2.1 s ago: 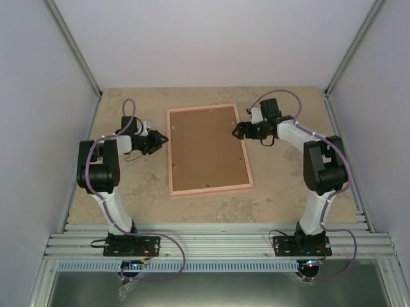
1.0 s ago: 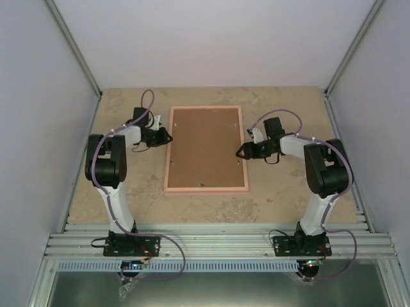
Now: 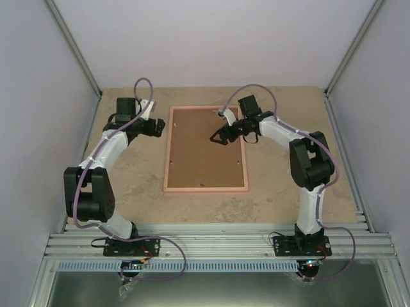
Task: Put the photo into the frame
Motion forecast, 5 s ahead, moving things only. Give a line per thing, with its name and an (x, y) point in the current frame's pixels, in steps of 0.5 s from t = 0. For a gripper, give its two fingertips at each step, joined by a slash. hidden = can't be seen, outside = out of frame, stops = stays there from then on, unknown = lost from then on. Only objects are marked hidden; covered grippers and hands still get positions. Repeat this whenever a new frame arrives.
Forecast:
robot's left gripper: (144, 119)/(165, 125) (151, 114)/(171, 111) (157, 123)/(175, 119) (163, 126)/(177, 123) (165, 125)/(174, 123) (169, 125)/(172, 124) (161, 121)/(177, 121) (161, 116)/(176, 117) (159, 119)/(174, 118) (160, 125)/(175, 123) (162, 126)/(175, 125)
robot's right gripper: (211, 139)/(219, 132) (205, 122)/(213, 116) (203, 129)/(210, 124) (205, 130)/(211, 125) (206, 130)/(212, 125) (206, 130)/(213, 125) (207, 130)/(214, 125) (209, 131)/(218, 126) (227, 119)/(245, 117) (231, 123)/(247, 123) (234, 124)/(247, 124)

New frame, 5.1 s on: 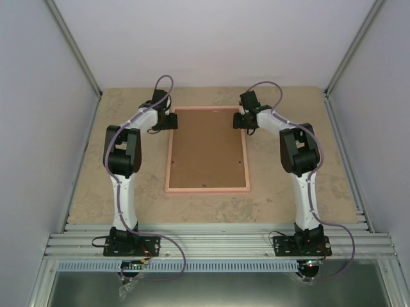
pink wooden picture frame: (208, 148) (208, 149) (209, 151) (209, 151) (210, 157) (208, 162) (206, 164) (204, 167) (202, 171) stops
robot's left gripper: (162, 126)/(175, 125) (163, 126)/(175, 125) (162, 126)/(175, 125) (180, 113)/(193, 119) (211, 124)/(216, 133) (219, 136)/(222, 145) (223, 139)/(225, 148) (224, 139)/(226, 149) (223, 141)/(225, 150) (231, 151)/(231, 159) (233, 149)/(234, 157)
robot's right gripper: (235, 124)/(246, 125) (241, 125)/(244, 125) (239, 127)/(247, 127) (240, 122)/(248, 123) (241, 127)/(244, 128) (237, 121)/(246, 123) (228, 123)/(238, 117) (224, 114)/(233, 105) (231, 128)/(236, 124) (234, 131)/(238, 128) (234, 130)/(237, 128)

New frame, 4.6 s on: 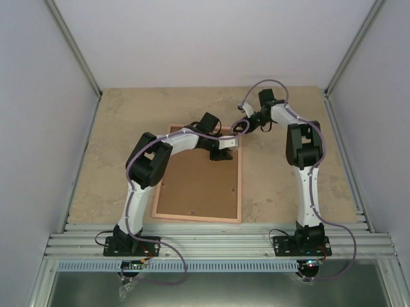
pink wooden picture frame: (201, 171) (200, 171) (197, 171) (195, 171) (193, 170) (192, 170) (192, 170) (192, 169) (201, 168) (209, 167) (216, 166)
robot's left gripper: (231, 151)/(231, 159) (233, 148)/(235, 155) (234, 152)/(234, 155) (233, 151)/(232, 158) (211, 146)/(212, 154) (217, 182)/(215, 189) (216, 188)/(214, 195) (216, 182)/(216, 190) (224, 174)/(225, 181) (241, 173)/(242, 180) (253, 177)/(254, 183)
robot's right gripper: (234, 131)/(238, 128) (234, 130)/(237, 128) (234, 131)/(237, 129) (233, 131)/(236, 129) (232, 132)/(237, 128) (238, 140)/(246, 137) (229, 152)/(237, 151) (235, 136)/(238, 136) (248, 127)/(251, 128) stops

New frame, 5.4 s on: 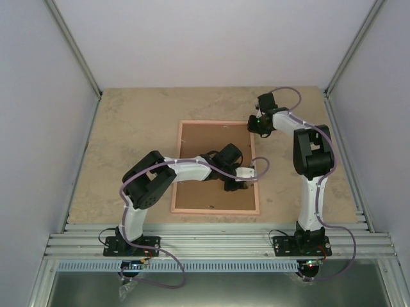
pink wooden picture frame: (215, 166) (217, 166) (222, 170) stops
robot's left gripper: (247, 182)/(247, 188) (243, 173)/(245, 182) (190, 133)/(198, 137) (176, 139)/(183, 139) (179, 145)/(185, 144) (178, 151)/(184, 150) (181, 152)/(186, 151) (182, 152)/(186, 151) (182, 151)/(187, 150) (181, 150)/(188, 150) (184, 151)/(192, 163)
robot's right gripper: (250, 130)/(253, 130) (253, 131)/(256, 131) (253, 134)/(269, 133) (209, 138)/(213, 129) (199, 163)/(201, 153) (194, 191)/(193, 181) (186, 188)/(188, 180) (185, 187)/(185, 182) (184, 188)/(184, 185) (188, 191)/(188, 185) (221, 174)/(222, 169)

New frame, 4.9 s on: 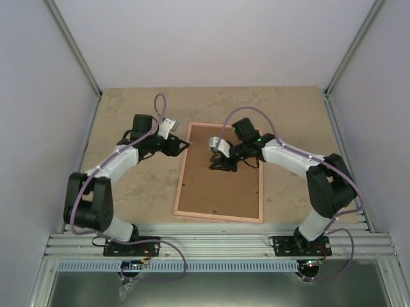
robot's left gripper: (179, 140)/(189, 145) (204, 193)/(201, 210) (210, 203)/(205, 217) (212, 208)/(207, 217) (210, 209)/(205, 216) (202, 179)/(199, 194) (182, 145)/(189, 156) (174, 142)/(183, 149) (175, 141)/(184, 148) stops
robot's right gripper: (210, 168)/(210, 162) (227, 193)/(227, 189) (225, 190)/(225, 186) (225, 190)/(225, 186) (225, 189)/(225, 185) (226, 187)/(226, 182) (232, 125)/(237, 112) (233, 127)/(238, 117) (231, 130)/(234, 122) (233, 126)/(234, 123) (232, 128)/(235, 120)

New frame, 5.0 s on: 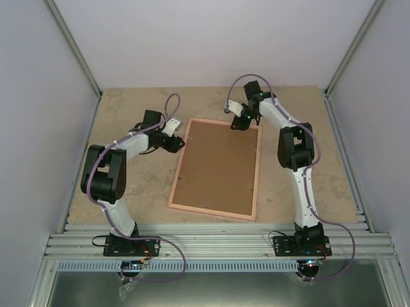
pink wooden picture frame: (220, 167) (220, 167) (220, 167) (220, 164) (219, 156) (219, 147) (220, 146) (220, 145) (226, 125) (230, 119) (232, 122)
robot's left gripper: (175, 139)/(184, 144) (211, 150)/(215, 164) (224, 196)/(220, 210) (226, 206)/(221, 218) (227, 198)/(226, 203) (228, 187)/(228, 191) (231, 184)/(231, 188) (230, 183)/(229, 187) (209, 135)/(217, 156) (163, 107)/(184, 117) (127, 95)/(150, 93)
robot's right gripper: (232, 128)/(235, 119) (245, 103)/(256, 91) (270, 126)/(284, 121) (274, 133)/(286, 133) (276, 132)/(287, 132) (268, 142)/(276, 148) (254, 144)/(256, 152) (248, 142)/(249, 145) (253, 122)/(253, 124) (268, 79)/(271, 77) (246, 96)/(249, 91)

